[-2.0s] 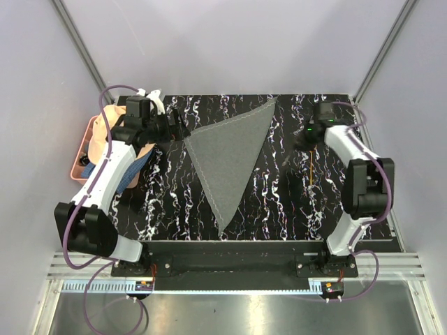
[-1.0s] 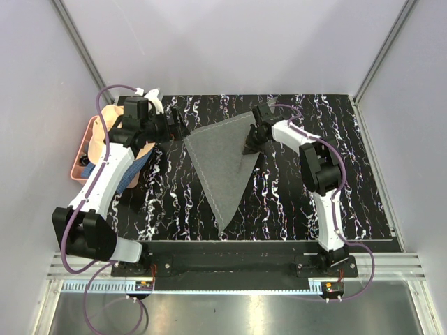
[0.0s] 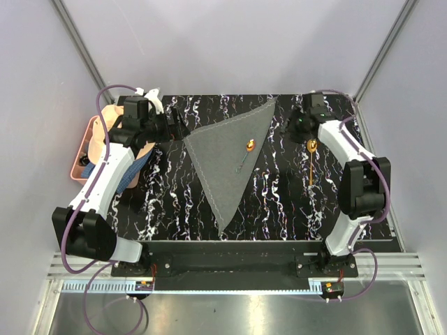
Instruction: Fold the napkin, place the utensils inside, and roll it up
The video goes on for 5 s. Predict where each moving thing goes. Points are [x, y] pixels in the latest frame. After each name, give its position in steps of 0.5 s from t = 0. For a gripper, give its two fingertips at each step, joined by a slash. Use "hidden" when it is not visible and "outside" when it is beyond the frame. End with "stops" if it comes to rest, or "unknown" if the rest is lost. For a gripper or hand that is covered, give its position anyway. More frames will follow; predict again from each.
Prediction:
long gold spoon: [312, 161] [312, 161] [311, 161] [303, 162] [278, 161] [250, 154] [240, 153] stops
robot's right gripper: [279, 133]/[288, 139] [303, 159]/[311, 161] [311, 160]/[317, 162] [307, 158]/[307, 158] [278, 161]/[278, 161] [244, 147]/[244, 147] [238, 151]/[238, 151] [238, 152]/[238, 152] [233, 141]/[243, 143] [219, 202]/[228, 195] [209, 232]/[218, 221]

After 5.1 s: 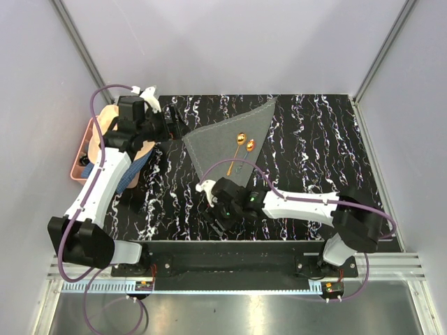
robot's right gripper: [210, 233]/[218, 222] [212, 238]/[221, 228] [213, 238]/[221, 227] [218, 242]/[224, 233] [220, 238]/[224, 231] [224, 236]/[224, 236] [213, 229]/[213, 229] [240, 181]/[240, 181] [255, 159]/[255, 159] [262, 147]/[262, 147] [264, 146]/[264, 146]

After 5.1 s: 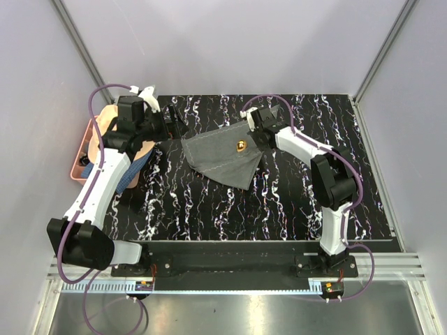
robot's left gripper: [167, 132]/[188, 128] [167, 132]/[188, 129] [169, 133]/[190, 130] [170, 134]/[191, 131] [170, 135]/[191, 132] [170, 135]/[191, 132] [172, 137]/[192, 134] [173, 139]/[193, 135] [174, 139]/[194, 136] [177, 140]/[196, 137] [179, 138]/[198, 135]
robot's right gripper: [265, 146]/[265, 146] [260, 137]/[276, 128] [248, 156]/[261, 153] [236, 155]/[247, 154] [233, 151]/[245, 151] [246, 146]/[260, 146] [276, 124]/[286, 126] [274, 123]/[280, 126] [271, 125]/[273, 126] [270, 131]/[270, 131] [269, 156]/[269, 156]

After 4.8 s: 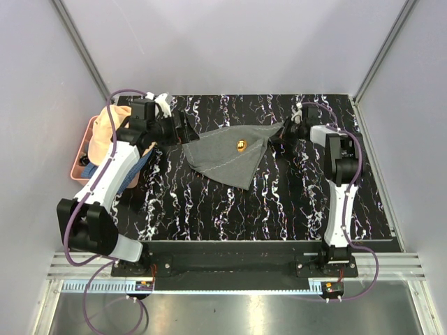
gray cloth napkin: [230, 154] [225, 162] [223, 168] [226, 169] stops
long gold spoon: [235, 160] [231, 168] [228, 174] stops
robot's right gripper: [270, 141]/[270, 141] [263, 168]/[263, 168] [262, 184]/[266, 186] [277, 160]/[291, 167] [283, 176]/[295, 185] [284, 183]/[293, 191] [285, 181]/[293, 188] [286, 177]/[294, 184] [289, 179]/[293, 183] [288, 173]/[295, 178] [290, 176]/[297, 181]

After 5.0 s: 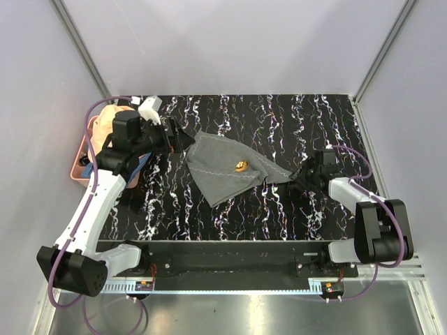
robot's right gripper: [290, 176]/[296, 181] [291, 179]/[296, 183] [291, 175]/[294, 178] [293, 175]/[293, 175] [300, 154]/[300, 154] [296, 148]/[296, 148] [264, 143]/[264, 143] [241, 160]/[241, 160] [227, 183]/[227, 183] [219, 189]/[219, 189] [215, 189]/[226, 185]

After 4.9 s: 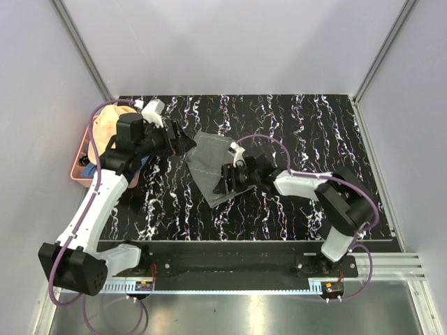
robot's left gripper: [176, 144]/[196, 143] [198, 174]/[217, 174] [206, 185]/[219, 185] [206, 193]/[218, 193] [211, 195]/[214, 195] [213, 197]/[213, 197] stops
robot's right gripper: [214, 191]/[224, 189] [234, 181]/[248, 179] [238, 182]/[251, 183] [234, 183]/[247, 185] [238, 179]/[252, 183] [240, 180]/[254, 185] [238, 182]/[251, 188] [238, 178]/[250, 183] [240, 175]/[253, 180] [239, 174]/[253, 178] [240, 180]/[255, 182]

